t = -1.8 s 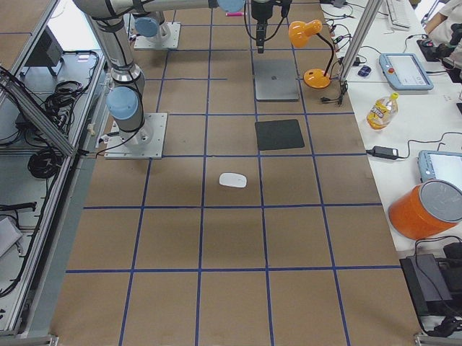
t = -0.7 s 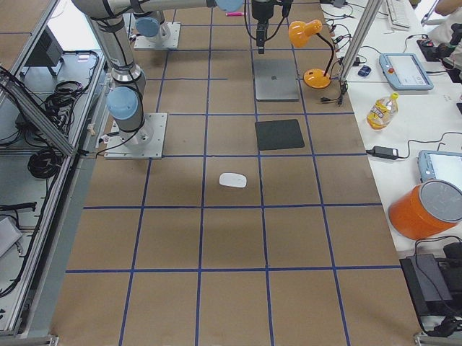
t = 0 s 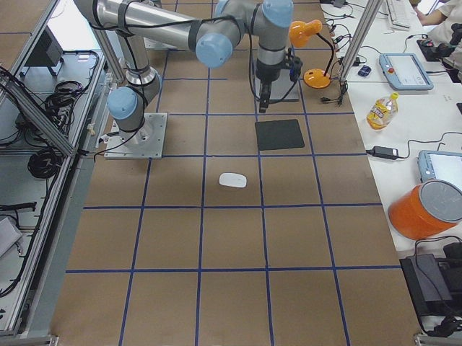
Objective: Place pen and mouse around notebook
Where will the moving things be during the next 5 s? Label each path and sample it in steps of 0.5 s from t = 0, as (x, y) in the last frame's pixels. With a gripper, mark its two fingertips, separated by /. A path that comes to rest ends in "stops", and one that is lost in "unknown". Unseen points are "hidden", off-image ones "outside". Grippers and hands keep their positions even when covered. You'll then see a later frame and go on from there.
white computer mouse: (232, 180) (232, 180) (232, 180) (232, 180) (237, 177) (246, 169) (256, 162) (265, 150) (274, 137) (281, 127) (280, 129)
robot's left gripper: outside outside outside outside outside/(231, 1) (232, 1)/(233, 9) (235, 9)/(237, 15) (236, 12)/(237, 17) (236, 14)/(236, 16) (236, 15)/(236, 16) (237, 9)/(238, 11)
robot's right gripper: (261, 103)/(260, 121) (244, 151)/(242, 170) (236, 166)/(234, 185) (234, 169)/(232, 188) (233, 172)/(231, 189) (233, 175)/(232, 187) (248, 164)/(248, 176) (277, 137)/(280, 148) (282, 121)/(284, 131) (279, 124)/(281, 134) (277, 127)/(279, 138)

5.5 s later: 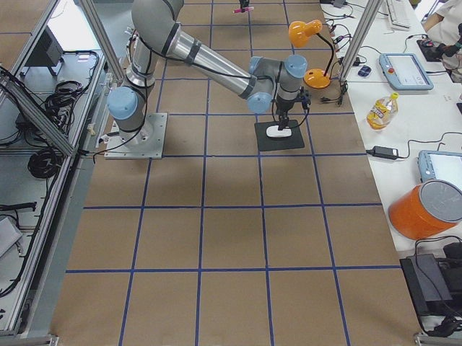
pink pen: (243, 10) (243, 26) (241, 43) (237, 59) (237, 68) (237, 75) stops
robot's left gripper: (242, 10)/(243, 12) (246, 25)/(248, 26) (242, 44)/(245, 45) (238, 61)/(241, 61) (236, 71)/(239, 72) (236, 76)/(239, 77) (236, 78)/(240, 78) (235, 70)/(248, 72) (242, 50)/(255, 55) (244, 28)/(253, 35) (244, 5)/(247, 13)
robot's right gripper: (278, 115)/(280, 130) (272, 77)/(273, 93) (254, 44)/(254, 59) (249, 39)/(247, 54) stops

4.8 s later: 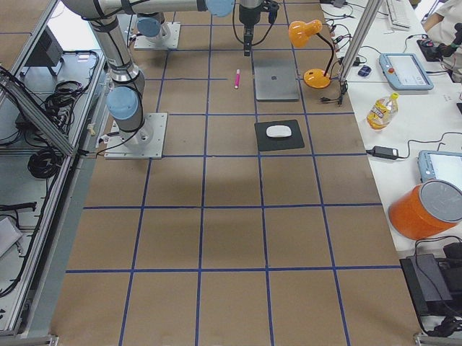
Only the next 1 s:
robot's left gripper: (245, 15)/(251, 23) outside/(242, 1) outside

